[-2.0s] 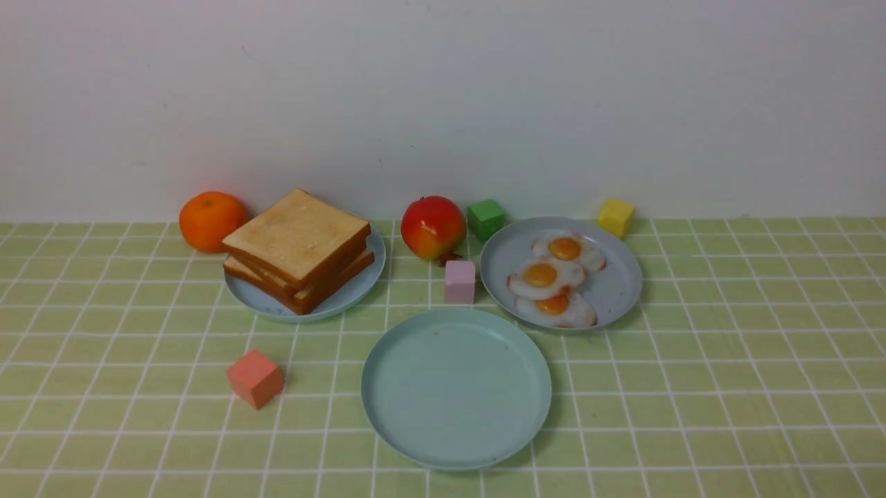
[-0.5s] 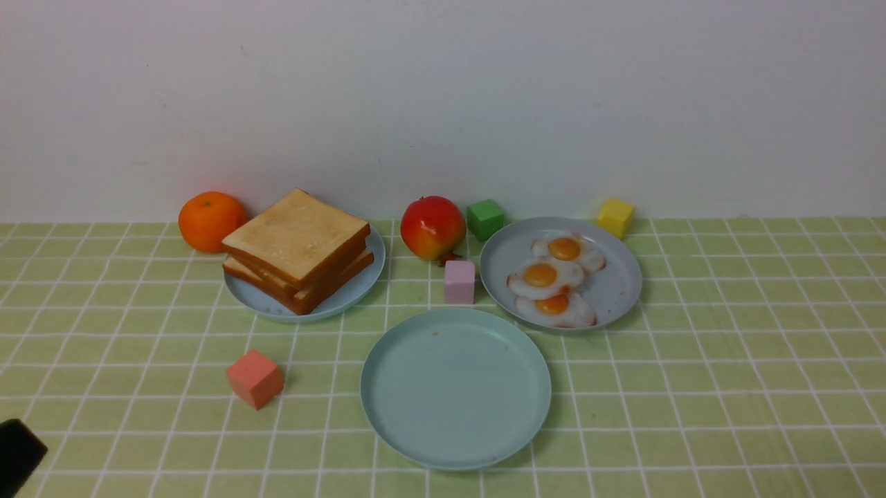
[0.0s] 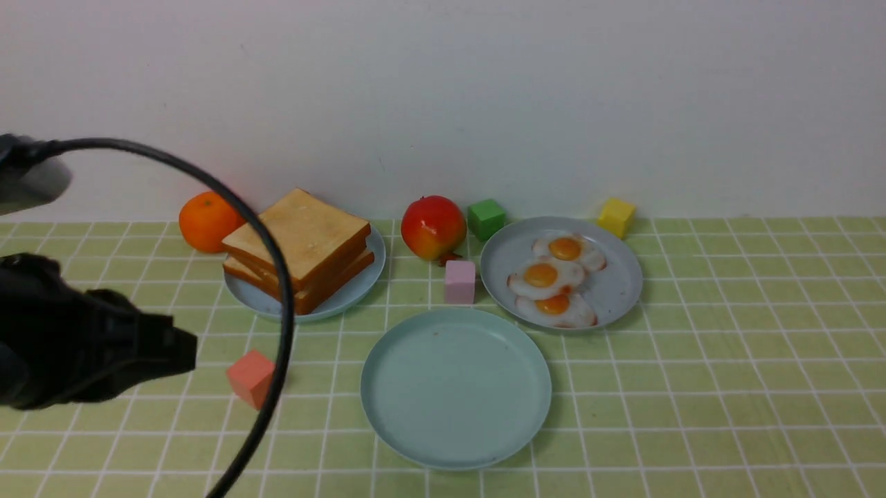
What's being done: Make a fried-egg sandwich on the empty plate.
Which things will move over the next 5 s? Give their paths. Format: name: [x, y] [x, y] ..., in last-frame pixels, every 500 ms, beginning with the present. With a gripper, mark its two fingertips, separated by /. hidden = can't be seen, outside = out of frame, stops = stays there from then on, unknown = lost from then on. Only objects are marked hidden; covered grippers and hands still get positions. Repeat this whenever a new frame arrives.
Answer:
toast slice: [296, 237] [296, 237] [296, 237] [295, 234] [294, 232] [351, 242] [439, 347] [458, 385] [458, 393] stops
robot's left gripper: [182, 355]/[186, 354] [313, 279]/[313, 279] [311, 225]/[335, 241] [312, 241]/[342, 266] [323, 243]/[327, 246] [398, 264]/[402, 268] [479, 372]/[482, 377] [468, 363]/[490, 403] [406, 220]/[415, 224] [191, 371]/[191, 371] [175, 346]/[175, 346]
robot's right gripper: outside outside outside outside outside outside outside outside [760, 343]/[783, 340] [640, 265]/[665, 276] [579, 263]/[607, 280]

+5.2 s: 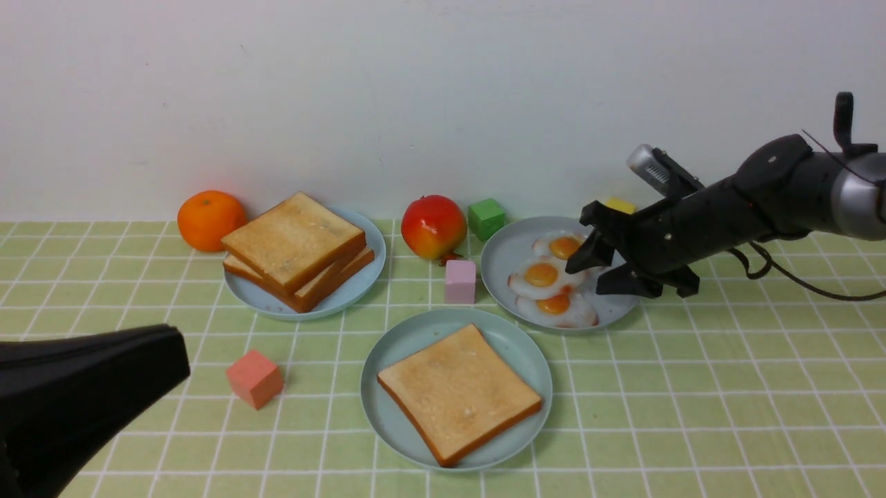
fried egg: [545, 278] [545, 278] [547, 269] [510, 295] [446, 344] [451, 372] [458, 384] stops
robot's left gripper: [179, 351]/[179, 351] [182, 354]/[182, 354] [184, 364]/[184, 364] [185, 396]/[185, 396] [183, 406]/[184, 407] [181, 431]/[182, 432] [180, 434]/[182, 436] [315, 470]/[317, 471] [321, 272]/[321, 272] [272, 240]/[291, 248] [285, 255]/[315, 277]
robot's right gripper: [569, 265]/[597, 284] [559, 264]/[584, 284] [568, 264]/[574, 268] [565, 221]/[571, 225] [474, 318]/[480, 322] [469, 343]/[476, 348] [525, 356]/[567, 373] [746, 260]/[760, 262] [782, 290]/[784, 289] [792, 291]/[794, 290] [793, 296]/[795, 293]

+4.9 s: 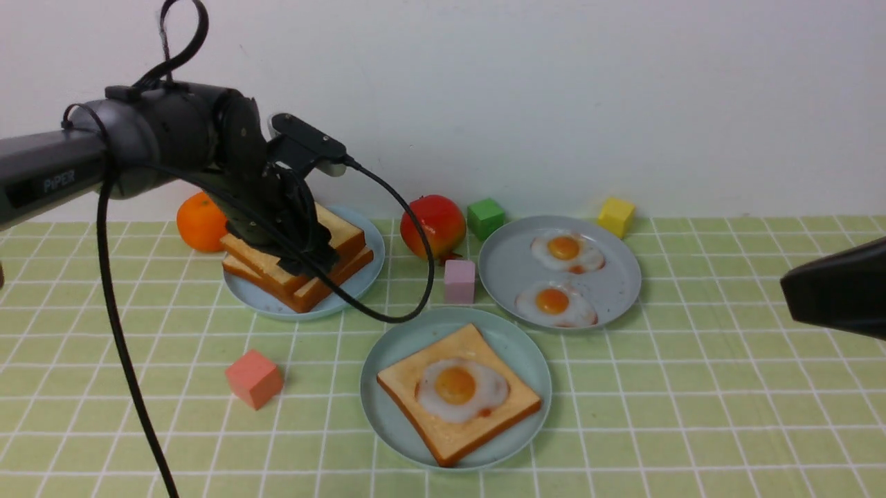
toast slice: [293, 242] [293, 242] [353, 258] [429, 310] [465, 371] [459, 377] [461, 381] stops
robot's left gripper: [284, 247]/[316, 268] [290, 268]/[304, 279] [289, 226]/[294, 229] [454, 369]/[459, 374] [468, 393]/[472, 398] [462, 400]/[466, 406] [447, 393]/[472, 423] [479, 288]/[481, 290] [279, 409]/[279, 409] outside outside
robot's right gripper: [793, 294]/[795, 292] [796, 306]/[799, 303] [806, 303]/[809, 301] outside outside outside outside outside outside outside [881, 419]/[885, 416]

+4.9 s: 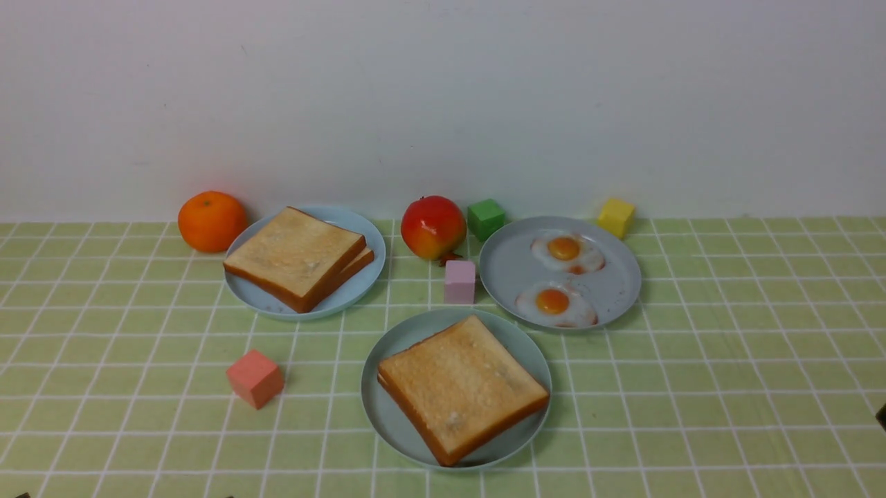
robot's left gripper: outside outside outside outside outside outside [78, 470]/[78, 470] outside stops

